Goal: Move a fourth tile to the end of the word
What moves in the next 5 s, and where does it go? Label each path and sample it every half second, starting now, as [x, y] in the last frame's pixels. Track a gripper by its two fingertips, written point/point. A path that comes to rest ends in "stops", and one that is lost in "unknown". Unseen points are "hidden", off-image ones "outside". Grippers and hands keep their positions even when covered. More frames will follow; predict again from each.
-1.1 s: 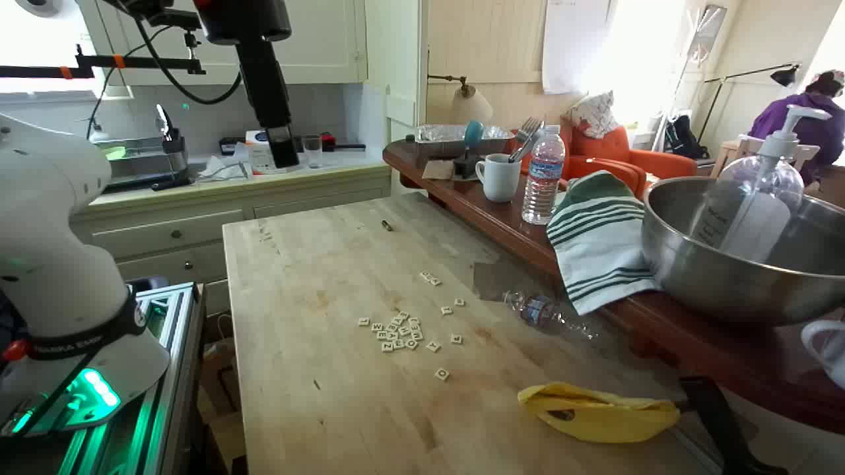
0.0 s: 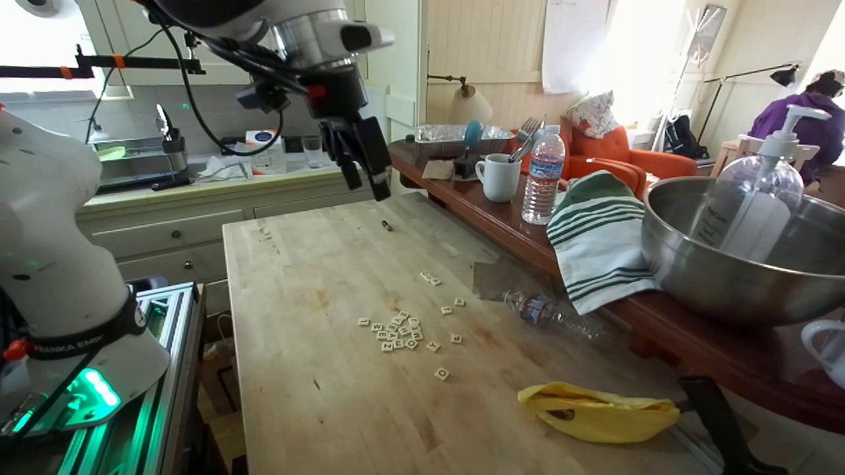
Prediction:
gripper: [382, 199]/[356, 190] [425, 240]/[392, 228] [438, 259]/[405, 244] [444, 272]/[418, 259] [451, 288]/[443, 285] [459, 297]/[459, 297] [462, 301]/[461, 301] [460, 300]/[459, 300] [452, 297]/[452, 297] [449, 293]/[448, 293] [444, 291]/[444, 290]

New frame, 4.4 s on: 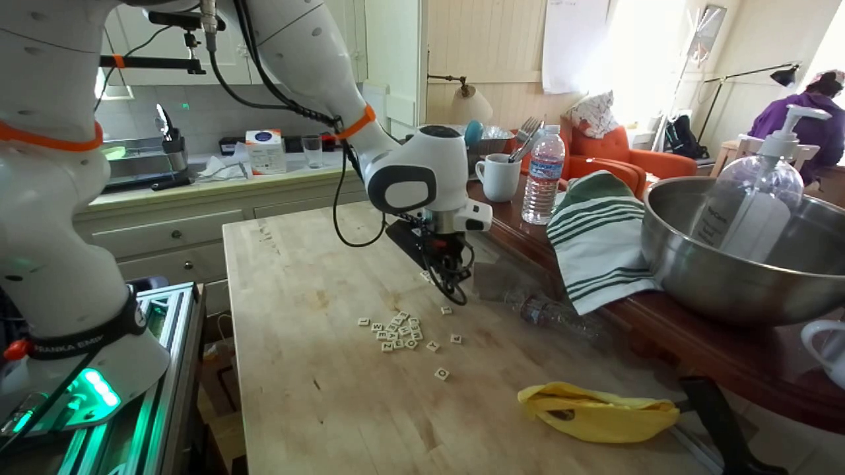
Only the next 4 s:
gripper: [450, 293]/[449, 293] [445, 291]/[445, 291] [442, 289]/[441, 289] [441, 289]/[441, 288] [440, 288]/[440, 287] [439, 287]/[439, 287] [439, 286]/[439, 286] [441, 284]/[441, 284] [439, 283]/[434, 273]

